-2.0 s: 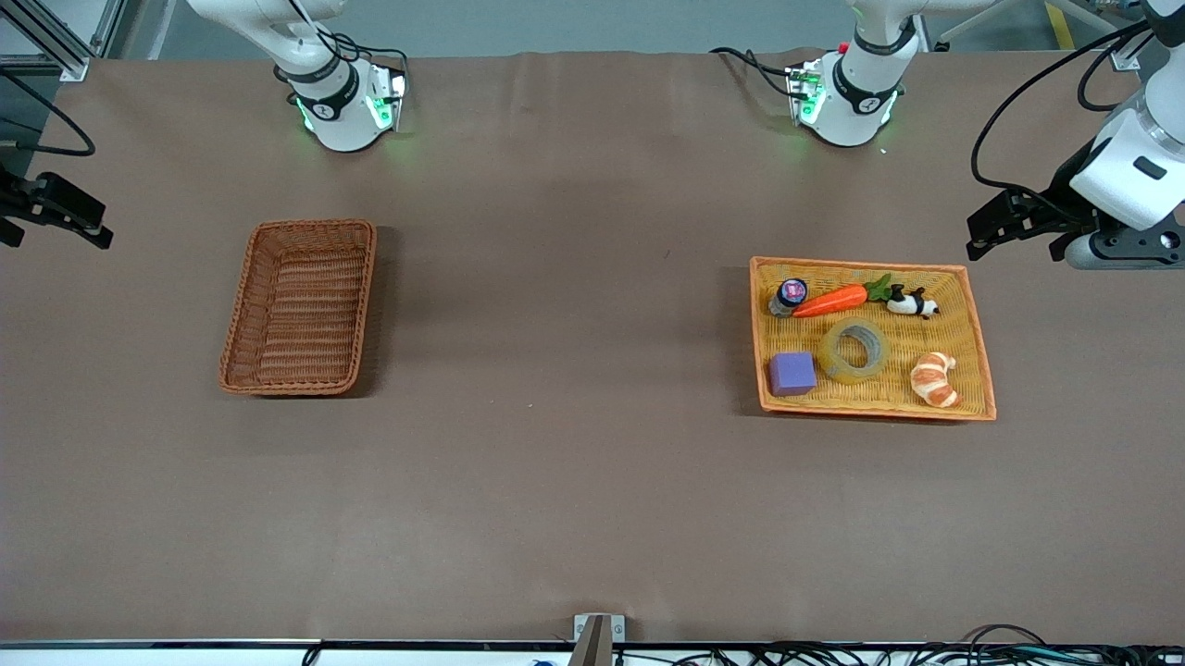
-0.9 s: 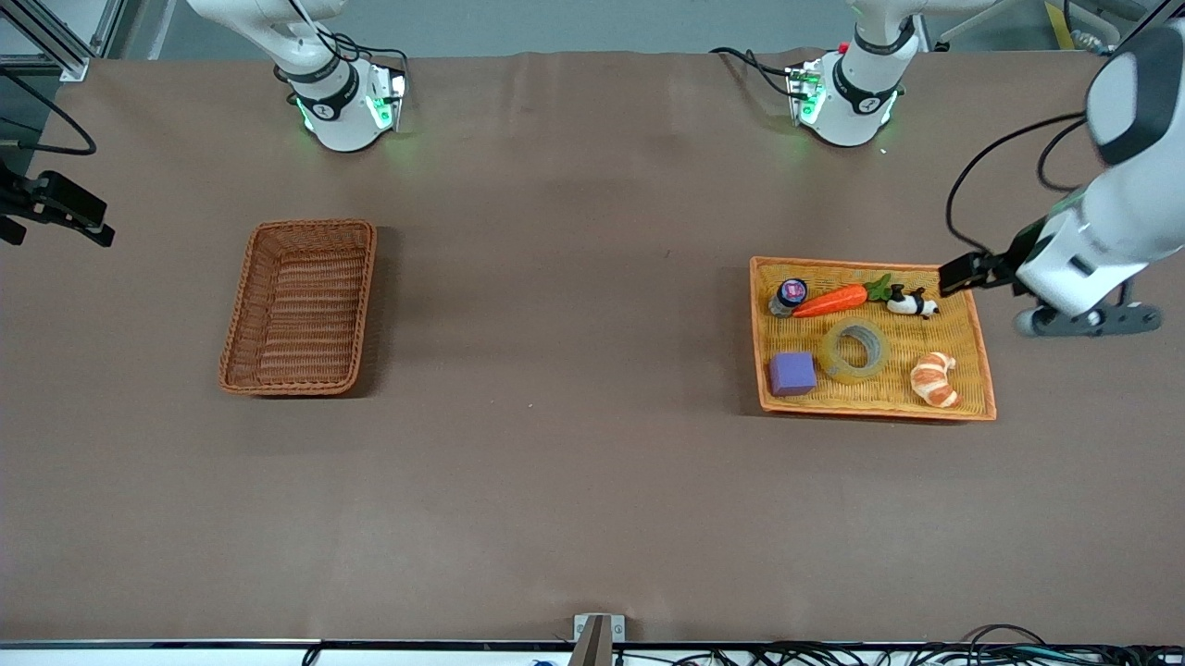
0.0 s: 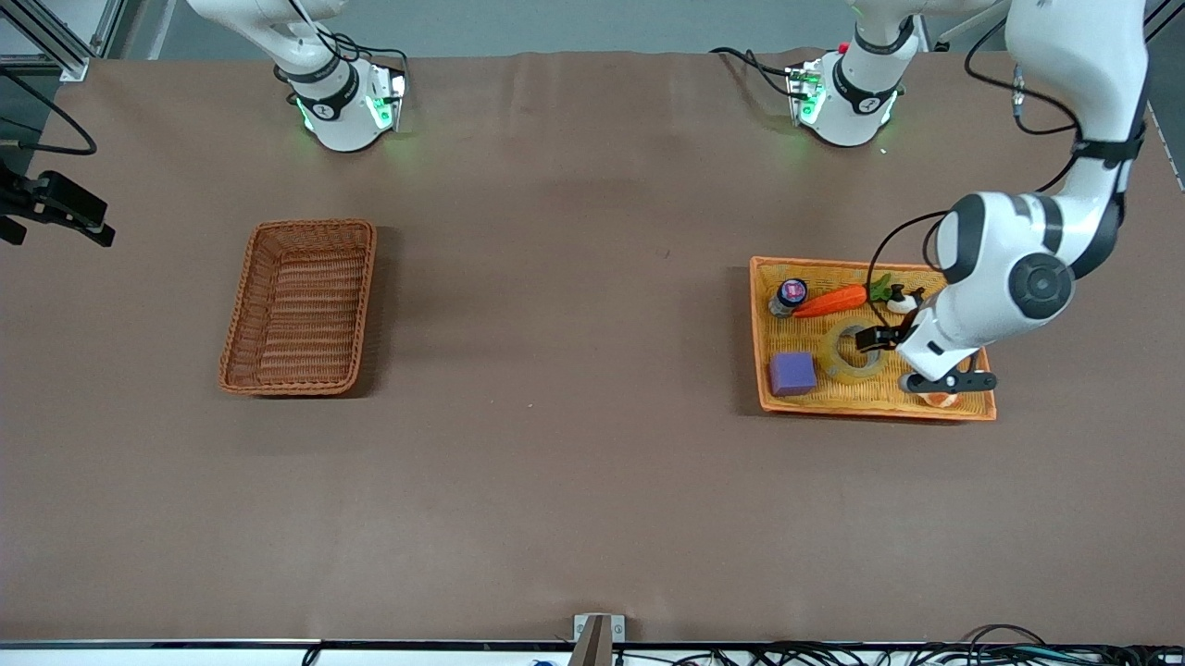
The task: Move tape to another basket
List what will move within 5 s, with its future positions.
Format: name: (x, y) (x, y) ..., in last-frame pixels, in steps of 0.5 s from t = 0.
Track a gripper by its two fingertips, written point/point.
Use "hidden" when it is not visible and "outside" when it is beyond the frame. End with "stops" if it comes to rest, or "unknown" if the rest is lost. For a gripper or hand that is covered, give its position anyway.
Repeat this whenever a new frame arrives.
yellowish tape roll: (852, 352) (852, 352) (851, 351) (793, 335) (736, 320) (671, 302) (616, 318) (562, 333) (542, 339) stops
robot's left gripper: (862, 348)/(914, 347) (845, 353)/(889, 352) (867, 351)/(879, 351) (900, 343)/(913, 343) (822, 329)/(835, 330) (693, 300)/(707, 299) (594, 301)/(606, 301) (556, 326)/(567, 326) (545, 342)/(583, 342) (610, 328)/(671, 323) (747, 323)/(815, 322)
robot's right gripper: (26, 237)/(108, 239) (26, 237)/(108, 239) (26, 237)/(108, 239) (26, 237)/(107, 239) (22, 237)/(104, 239) (19, 237)/(101, 240) (20, 237)/(101, 240) (22, 238)/(101, 240) (35, 241)/(113, 242) (213, 307)/(279, 296) (378, 320)/(433, 312)

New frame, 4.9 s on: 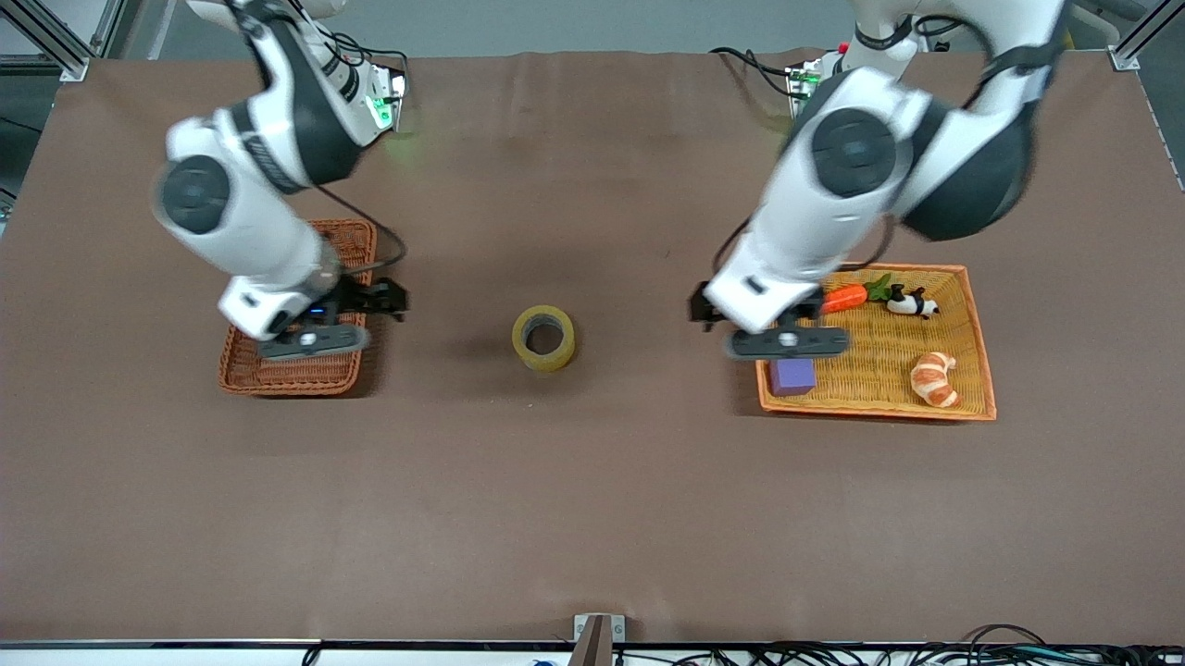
yellowish tape roll: (542, 339) (542, 339) (542, 339) (542, 339) (544, 339) (539, 345) (453, 339) (308, 323) (249, 304) (289, 302) (305, 311)
robot's left gripper: (711, 325)/(778, 323) (845, 307)/(915, 307) (981, 263)/(1057, 267) (998, 256)/(1070, 256) (955, 279)/(1027, 276) (962, 286)/(1034, 282) (968, 285)/(1039, 280) (967, 272)/(1039, 268) (974, 272)/(1046, 267) stops
robot's right gripper: (341, 324)/(399, 316) (453, 309)/(503, 305) (487, 327)/(534, 327) (502, 332)/(548, 332) (513, 337)/(538, 337) (511, 343)/(522, 344) (426, 336)/(439, 338) (263, 325)/(278, 324) (211, 308)/(224, 307) (258, 306)/(270, 304) (270, 314)/(285, 312)

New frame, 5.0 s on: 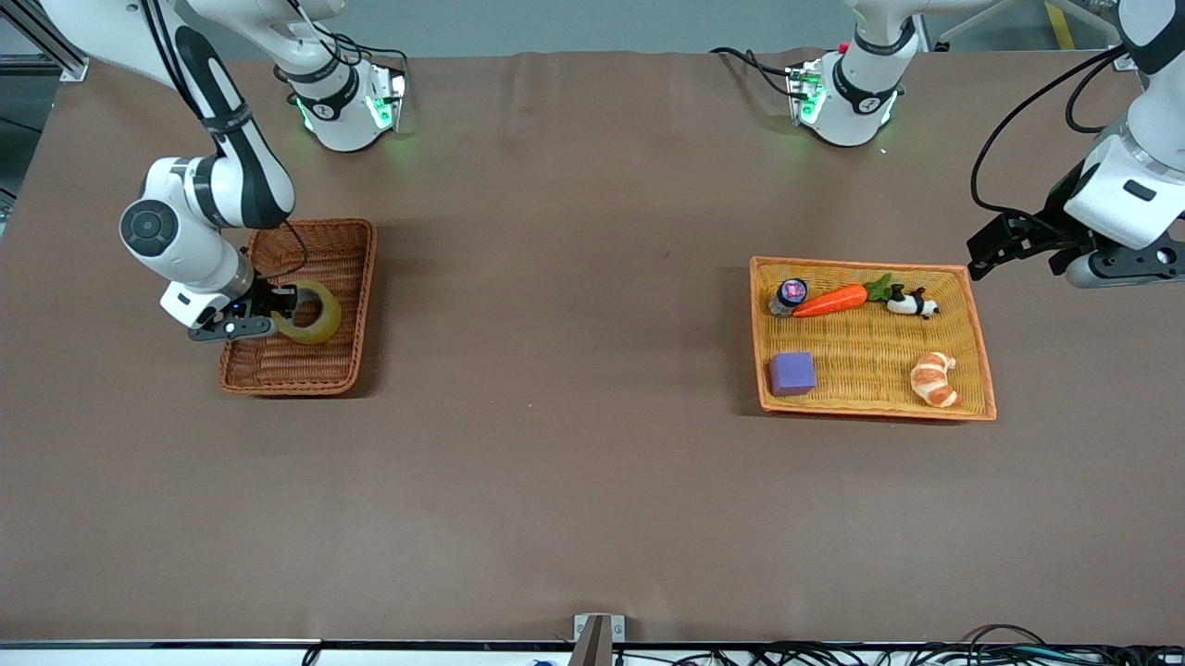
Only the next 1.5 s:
robot's right gripper: (270, 315)/(285, 313) (192, 350)/(248, 345) (80, 336)/(154, 333) outside/(68, 253)

